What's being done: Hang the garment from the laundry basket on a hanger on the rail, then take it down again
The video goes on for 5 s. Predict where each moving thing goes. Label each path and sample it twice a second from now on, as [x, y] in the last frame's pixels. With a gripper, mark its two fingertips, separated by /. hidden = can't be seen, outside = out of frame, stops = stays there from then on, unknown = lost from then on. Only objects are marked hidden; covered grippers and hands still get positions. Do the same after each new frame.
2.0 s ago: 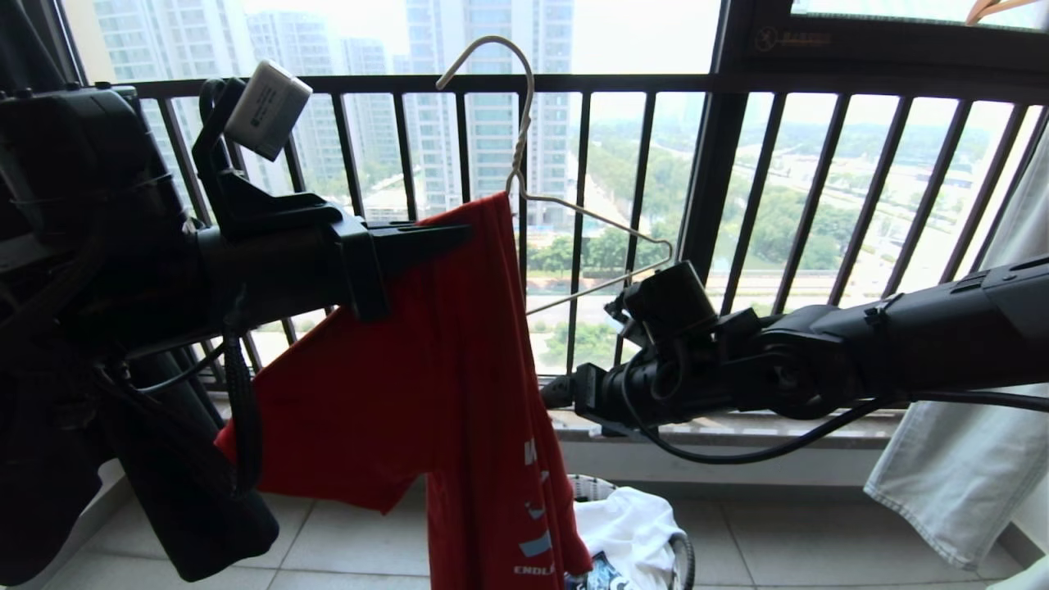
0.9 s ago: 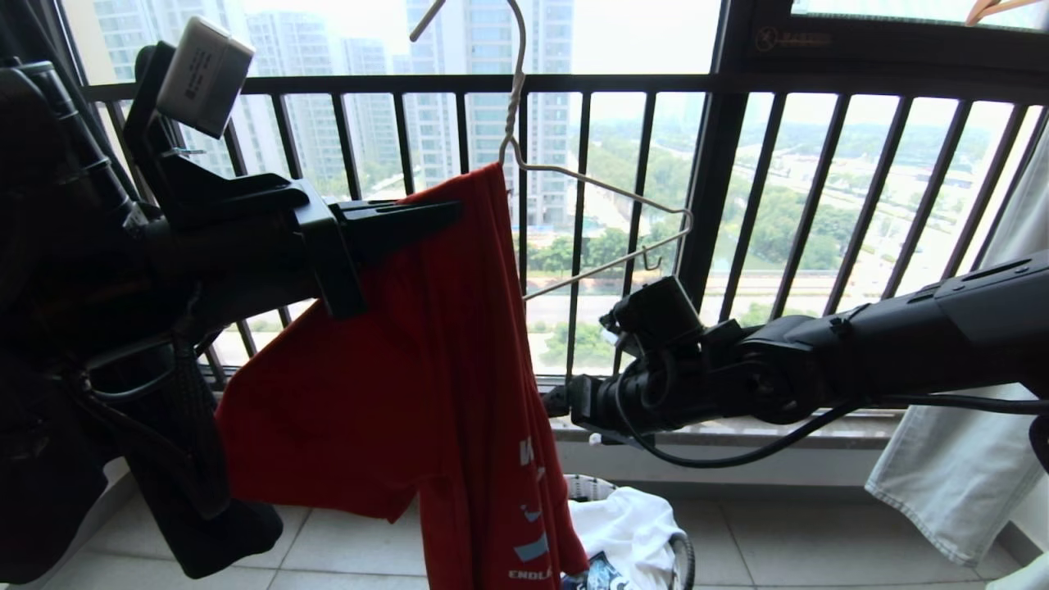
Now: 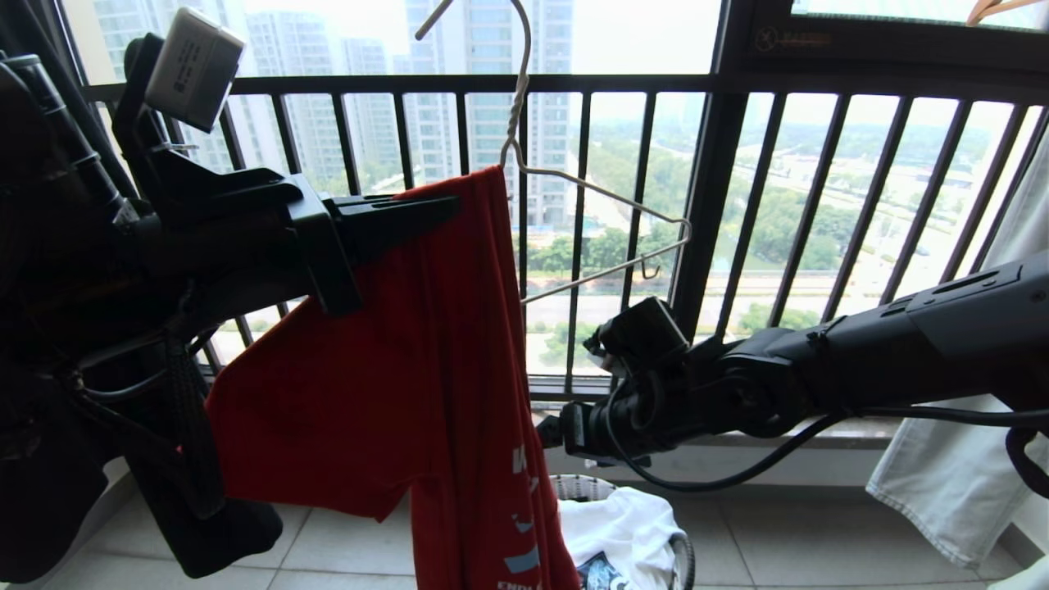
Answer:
white wire hanger: [470, 249] [469, 254] [469, 255] [469, 257] [472, 261] [470, 261] [472, 262] [474, 264] [474, 266] [476, 268] [478, 297]
robot's right gripper: [526, 452]/[592, 465] [519, 469]/[587, 475] [519, 470]/[587, 476] [519, 466]/[588, 472] [513, 468]/[583, 472] [503, 484]/[575, 484] [494, 503]/[568, 499] [490, 509]/[565, 504] [486, 515]/[562, 507] [497, 518]/[553, 511] [526, 514]/[527, 514]

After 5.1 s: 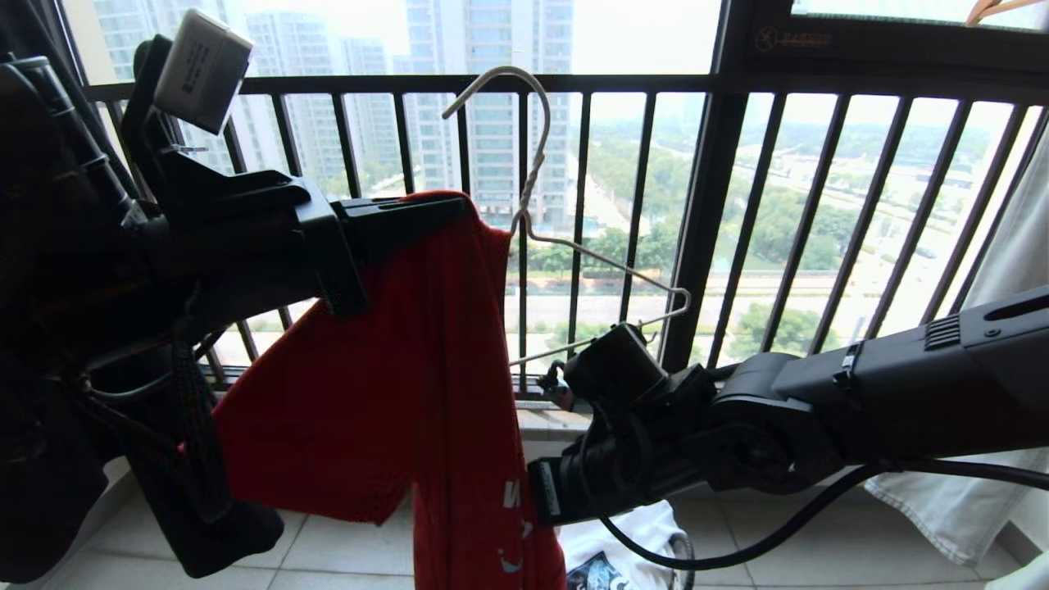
red T-shirt: [418, 421] [438, 425] [443, 426] [448, 426] [444, 421] [422, 400] [424, 399] [408, 383] [392, 376] [376, 371] [374, 362]
white wire hanger: [479, 311] [487, 325] [490, 326] [495, 323] [492, 321] [472, 311] [469, 310] [433, 303] [408, 293] [385, 283] [381, 272]
robot's left gripper: [458, 196]/[461, 197] [458, 196]/[461, 197] [459, 198]/[462, 199] [460, 199]/[463, 200] [456, 186]/[459, 187] [447, 151]/[450, 151] [448, 152]/[451, 152] [433, 110]/[436, 109] [422, 98]/[425, 96] [399, 70]/[402, 68] [393, 63]/[396, 61]
robot's right gripper: [527, 515]/[528, 515] [526, 515]/[528, 515] [528, 511]/[529, 510] [531, 505]/[532, 505] [535, 502]/[536, 502] [539, 497]/[540, 497] [541, 494]/[543, 494] [544, 489]/[545, 489] [545, 488]/[546, 488] [548, 485]/[551, 485] [543, 462]/[586, 462]

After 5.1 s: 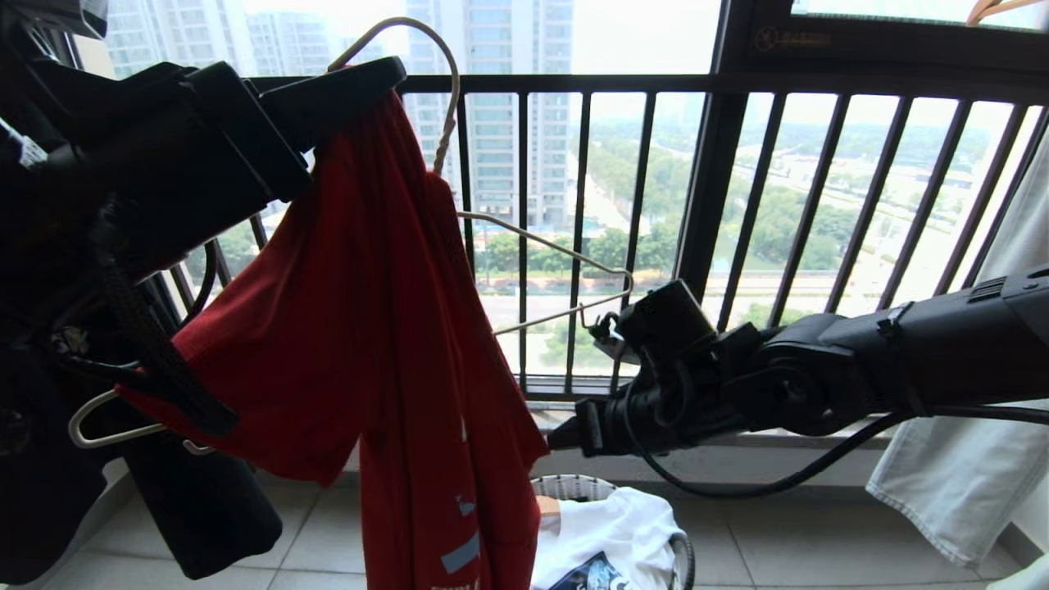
red T-shirt: [374, 361] [385, 357] [396, 353] [398, 352] [384, 355] [368, 357] [351, 359] [336, 361] [330, 361] [324, 362] [319, 358]
white wire hanger: [380, 270] [386, 265] [393, 259] [392, 257] [379, 261] [366, 266] [353, 271] [340, 275] [334, 276] [331, 278] [325, 273]
robot's left gripper: [392, 63]/[395, 61] [387, 62]/[390, 60] [386, 62]/[389, 60] [383, 60]/[385, 58] [379, 55]/[382, 53] [379, 55]/[381, 53] [378, 54]/[381, 52] [380, 57]/[382, 55] [377, 54]/[380, 52] [377, 53]/[379, 50] [373, 45]/[375, 43]
robot's right gripper: [548, 453]/[594, 453] [607, 437]/[646, 433] [623, 412]/[625, 412] [624, 409]/[625, 409] [608, 407]/[643, 408] [590, 376]/[643, 387] [573, 374]/[632, 391] [636, 381]/[665, 380] [665, 291]/[666, 291] [640, 266]/[656, 253] [589, 270]/[607, 231]

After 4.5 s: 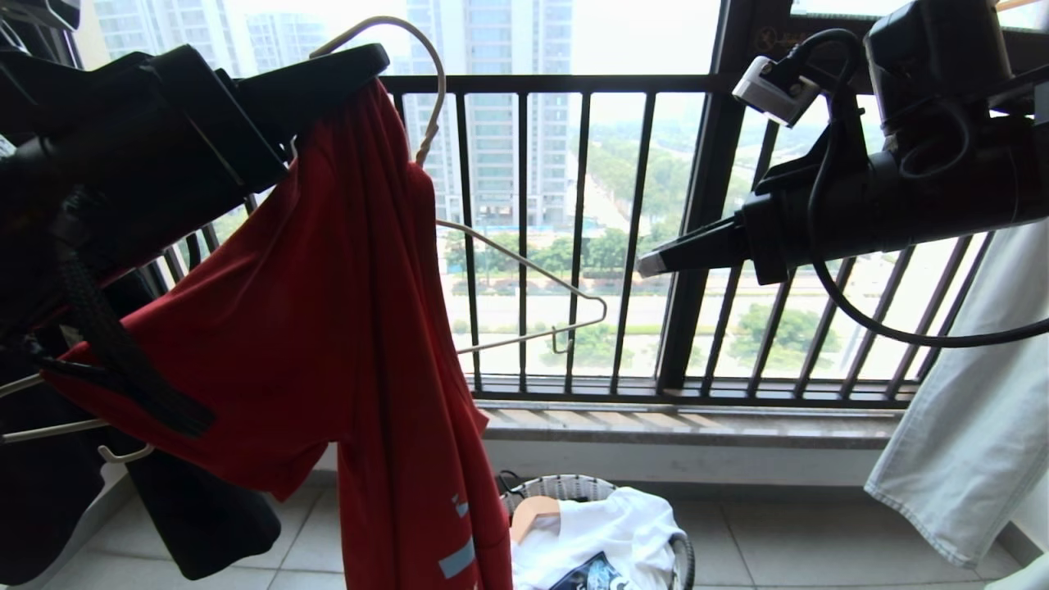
red T-shirt: [325, 362] [319, 359] [313, 355] [304, 353] [297, 347] [285, 341] [300, 332] [332, 364] [352, 381] [420, 399] [471, 414]
white wire hanger: [331, 279] [326, 273] [320, 268] [314, 265] [316, 266] [347, 271] [357, 245] [385, 249] [407, 250] [483, 259] [547, 269]
robot's left gripper: [376, 52]/[379, 50] [374, 46]/[376, 44] [360, 28]/[361, 25] [348, 13]/[350, 9] [337, 5]/[339, 1] [332, 0]/outside [335, 1]/outside [353, 54]/[365, 45] [359, 98]/[402, 90] [345, 81]/[383, 71] [347, 113]/[349, 113]
robot's right gripper: [642, 267]/[658, 256] [594, 270]/[611, 231] [531, 296]/[554, 244] [478, 343]/[505, 275] [477, 321]/[492, 285] [495, 277]/[496, 274] [506, 263]/[508, 261] [528, 271]/[529, 268] [525, 270]/[527, 267] [576, 241]/[578, 238] [590, 238]/[591, 236]

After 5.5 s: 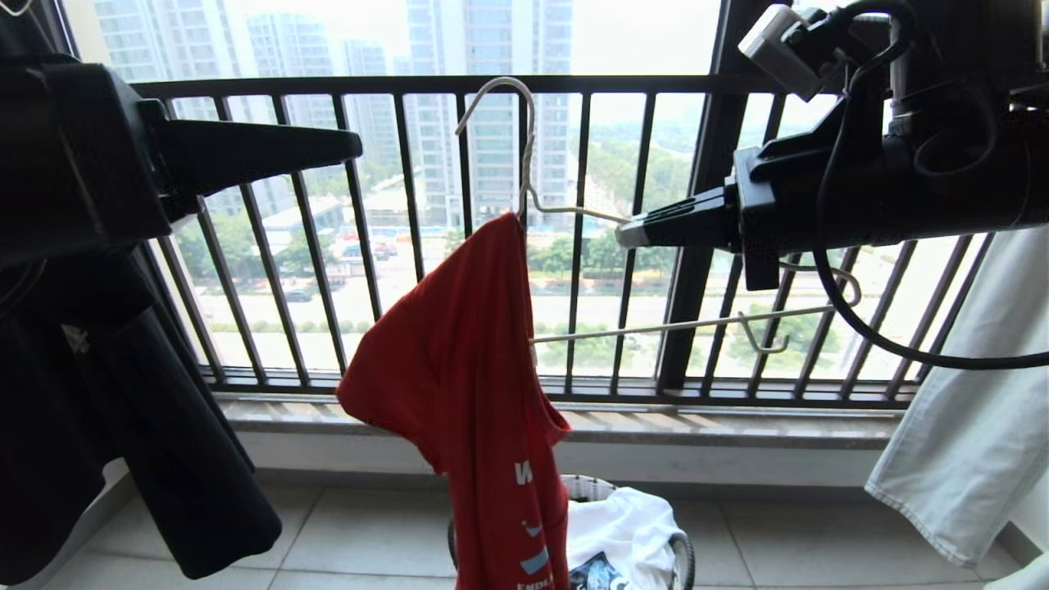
red T-shirt: [472, 410] [440, 413] [397, 410] [377, 399] [370, 390] [372, 390] [377, 394] [371, 400] [360, 408] [353, 408] [333, 406]
white wire hanger: [566, 269] [542, 263] [518, 257] [508, 244] [506, 231] [509, 229] [513, 233] [509, 239] [502, 244] [487, 244] [457, 236]
robot's left gripper: [353, 136]/[355, 135] [316, 124]/[314, 121] [351, 142]/[342, 129] [393, 171]/[360, 119] [438, 219]/[414, 193] [462, 225]/[452, 213] [465, 231]/[457, 239] [459, 235]/[458, 236] [454, 234]/[452, 235] [448, 233]/[448, 234] [430, 225]/[430, 227]
robot's right gripper: [623, 234]/[624, 232] [644, 211]/[643, 208] [650, 187]/[649, 184] [649, 181]/[648, 179] [654, 163]/[652, 160] [655, 157]/[654, 154] [659, 150]/[657, 148] [662, 146]/[660, 144] [664, 136]/[661, 132] [691, 165]/[663, 126] [848, 72]/[795, 115]

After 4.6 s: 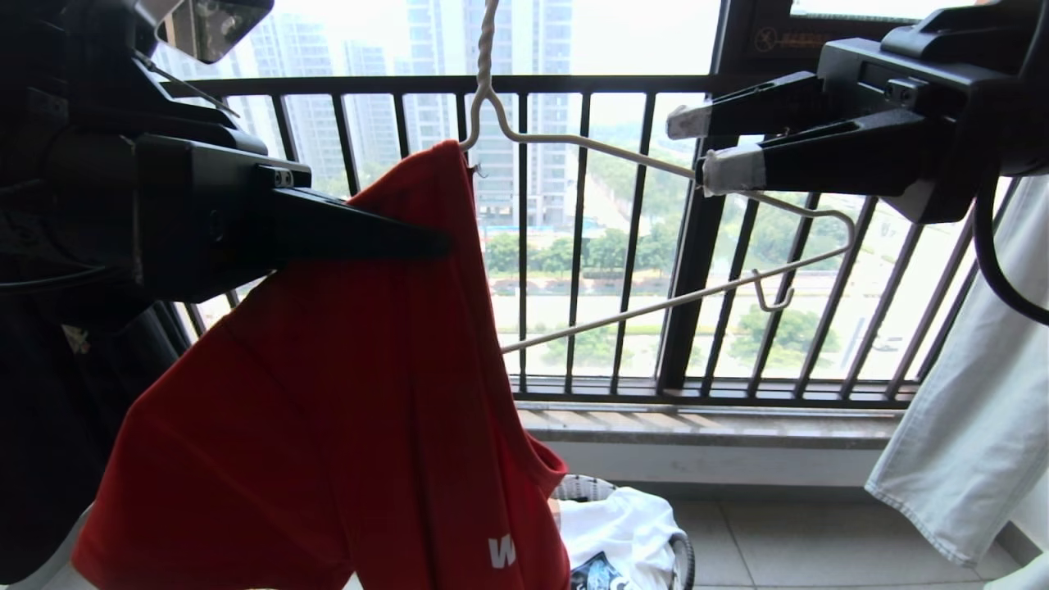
red T-shirt: [352, 410] [328, 405] [311, 388] [303, 362] [304, 337] [302, 328] [298, 331] [298, 325] [296, 322] [293, 318] [286, 319]
white wire hanger: [482, 244] [451, 233] [433, 210] [426, 170] [428, 136] [428, 122] [428, 121] [425, 115] [424, 107] stops
robot's left gripper: [447, 233]/[446, 234] [427, 223]/[428, 224] [413, 204]/[414, 204] [394, 162]/[393, 162] [396, 121]/[395, 120] [392, 111]/[391, 110] [388, 107]/[387, 105] [385, 102]/[383, 101] [380, 87]/[378, 85] stops
robot's right gripper: [708, 163]/[677, 126] [885, 91]/[823, 143] [868, 371]/[844, 368] [718, 439]/[719, 439] [608, 399]/[615, 413] [543, 378]/[571, 415] [510, 390]/[556, 432] [520, 438]/[579, 469] [531, 455]/[596, 476] [577, 429]/[620, 443] [601, 409]/[602, 409]

